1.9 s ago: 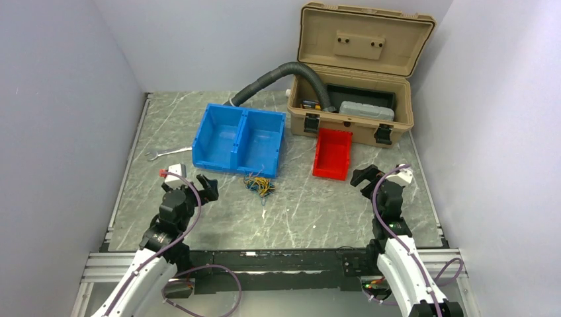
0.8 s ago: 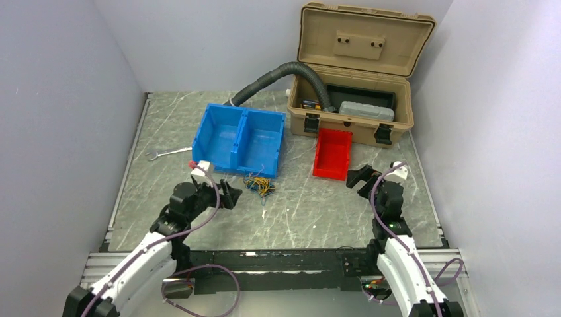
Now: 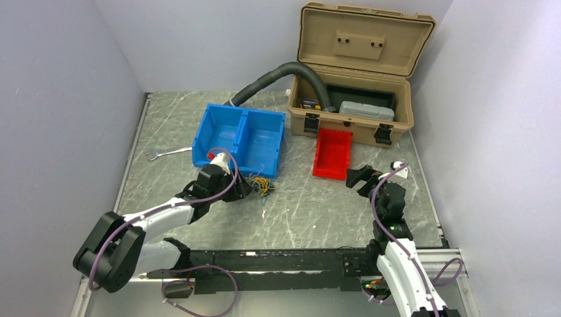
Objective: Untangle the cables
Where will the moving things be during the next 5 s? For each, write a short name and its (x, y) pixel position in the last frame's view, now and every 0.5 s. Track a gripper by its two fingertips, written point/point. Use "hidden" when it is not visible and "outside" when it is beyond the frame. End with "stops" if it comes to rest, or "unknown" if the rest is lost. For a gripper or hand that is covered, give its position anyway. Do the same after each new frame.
tangle of yellow, blue and black cables: (259, 186) (265, 186) (270, 191) (275, 193) (270, 201) (265, 207) (268, 205) (271, 203) (274, 204) (279, 203) (284, 195)
thin blue cable: (258, 186) (262, 187) (269, 190) (274, 193) (269, 202) (263, 207) (267, 206) (270, 205) (274, 205) (278, 205) (283, 198)
robot's left gripper: (243, 191)/(253, 189) (253, 186)/(253, 186) (265, 185)/(265, 185) (272, 187)/(272, 187) (260, 182)/(272, 192) (250, 193)/(268, 197) (262, 197)/(262, 197) (258, 184)/(272, 186) (249, 192)/(262, 197) (268, 200)/(268, 200) (273, 196)/(273, 196)
robot's right gripper: (348, 170)/(368, 177) (346, 170)/(365, 177) (323, 175)/(344, 174) (305, 183)/(321, 175) (293, 192)/(307, 181) stops

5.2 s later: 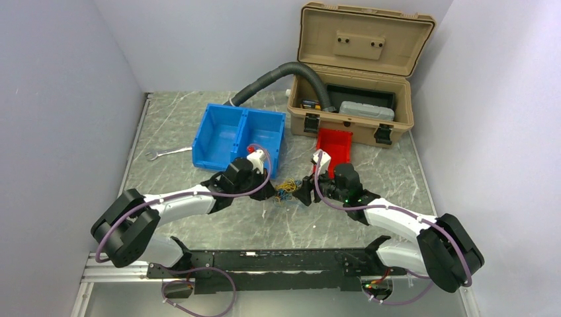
thin blue cable: (286, 193) (286, 190) (283, 186) (283, 185) (283, 184) (282, 183) (279, 189) (276, 190) (282, 186) (277, 178) (266, 180)
robot's left gripper: (276, 192)/(276, 192) (276, 191)/(276, 191) (253, 191)/(253, 191) (226, 196)/(226, 196) (225, 197)/(236, 197) (261, 184)/(274, 190) (292, 184)/(292, 184) (288, 182)/(288, 182) (299, 183)/(299, 183) (274, 175)/(274, 175) (249, 185)/(249, 185)
robot's right gripper: (292, 193)/(302, 184) (300, 187)/(300, 186) (320, 173)/(320, 173) (344, 169)/(344, 170) (319, 173)/(319, 173) (299, 169)/(299, 169) (299, 174)/(299, 173) (297, 187)/(311, 177) (294, 191)/(295, 189) (323, 172)/(323, 172) (349, 171)/(349, 171)

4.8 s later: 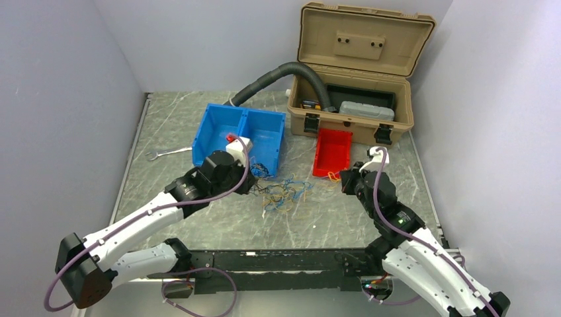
tangle of yellow, blue and black cables: (276, 187) (279, 197) (281, 201) (284, 201) (291, 191) (304, 190) (299, 189) (293, 188) (308, 187) (322, 188) (320, 192)
thin blue cable: (265, 175) (267, 186) (274, 189) (282, 188) (274, 175) (293, 175) (288, 173) (277, 170) (263, 172) (249, 174) (256, 181)
robot's left gripper: (256, 180)/(256, 180) (256, 194)/(256, 194) (278, 195)/(278, 195) (287, 190)/(287, 190) (271, 176)/(271, 176) (241, 175)/(255, 178) (260, 179)/(273, 186) (272, 183)/(278, 185) (248, 171)/(248, 171) (209, 177)/(209, 177) (229, 180)/(229, 180)
robot's right gripper: (342, 171)/(342, 171) (321, 174)/(336, 172) (286, 203)/(293, 187) (281, 209)/(284, 195) (299, 180)/(300, 179) (319, 174)/(319, 174) (302, 177)/(302, 176) (300, 173)/(300, 173) (325, 168)/(325, 168) (364, 174)/(365, 174) (349, 174)/(350, 174)

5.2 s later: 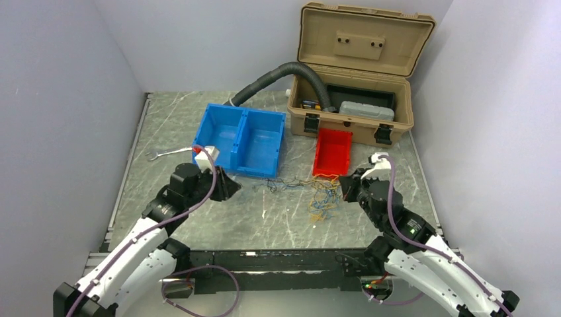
tangle of yellow, blue and black cables: (316, 193) (310, 192) (315, 190) (317, 187) (319, 187) (320, 187) (332, 193) (336, 201) (333, 208) stops
thin blue cable: (265, 186) (279, 193) (293, 188) (300, 187) (306, 187) (308, 187) (271, 190) (246, 194) (233, 197) (263, 171) (301, 137)
robot's left gripper: (235, 185)/(240, 185) (259, 187)/(267, 193) (280, 189)/(287, 197) (289, 182)/(297, 191) (295, 186)/(299, 191) (305, 184)/(305, 184) (273, 176)/(273, 176) (228, 175)/(228, 175) (232, 175)/(232, 175) (240, 149)/(240, 149) (289, 136)/(289, 136)
robot's right gripper: (340, 176)/(341, 176) (328, 173)/(329, 173) (330, 164)/(330, 164) (329, 160)/(329, 160) (328, 159)/(328, 159) (329, 157)/(329, 157) (362, 170)/(362, 170) (372, 177)/(372, 177) (318, 183)/(341, 181) (320, 185)/(345, 187) (338, 178)/(362, 188)

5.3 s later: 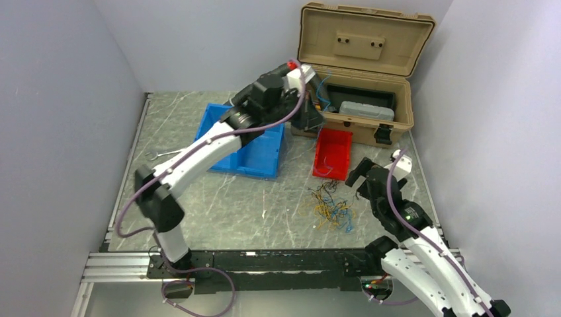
tangle of yellow, blue and black cables: (332, 208) (332, 208) (332, 208) (332, 208) (332, 208) (332, 208) (332, 208) (332, 208) (315, 207) (304, 205) (301, 206)
thin blue cable: (323, 118) (328, 142) (330, 157) stops
robot's left gripper: (326, 121)/(326, 121) (338, 122)/(338, 122) (338, 136)/(338, 136) (318, 165)/(318, 165) (325, 154)/(326, 155) (310, 148)/(324, 158) (262, 157)/(281, 173) (245, 184)/(263, 198) (237, 197)/(256, 210) (251, 204)/(269, 216) (267, 207)/(284, 217)
robot's right gripper: (352, 173)/(376, 185) (362, 164)/(387, 178) (361, 166)/(386, 178) (358, 165)/(383, 178) (357, 165)/(382, 177) (354, 167)/(379, 179) (330, 200)/(352, 209) (321, 204)/(344, 211) (286, 200)/(305, 199) (293, 194)/(314, 193) (292, 212)/(312, 211)

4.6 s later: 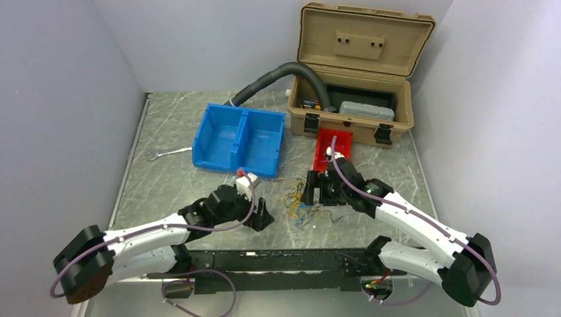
tangle of yellow, blue and black cables: (303, 204) (300, 208) (298, 205) (297, 203) (299, 201) (286, 206) (278, 207) (266, 202) stops
robot's left gripper: (257, 208)/(273, 219) (266, 206)/(284, 217) (264, 208)/(281, 219) (269, 206)/(285, 217) (286, 209)/(286, 209) (268, 213)/(268, 213) (261, 216)/(261, 216) (233, 201)/(233, 201) (229, 201)/(234, 202) (241, 189)/(256, 197) (264, 174)/(276, 185)
robot's right gripper: (301, 199)/(323, 199) (283, 218)/(303, 215) (283, 214)/(302, 210) (300, 206)/(316, 205) (321, 179)/(341, 186) (314, 179)/(328, 188) (313, 183)/(314, 184) (324, 178)/(324, 178) (319, 179)/(319, 179) (301, 178)/(301, 178) (300, 177)/(301, 177)

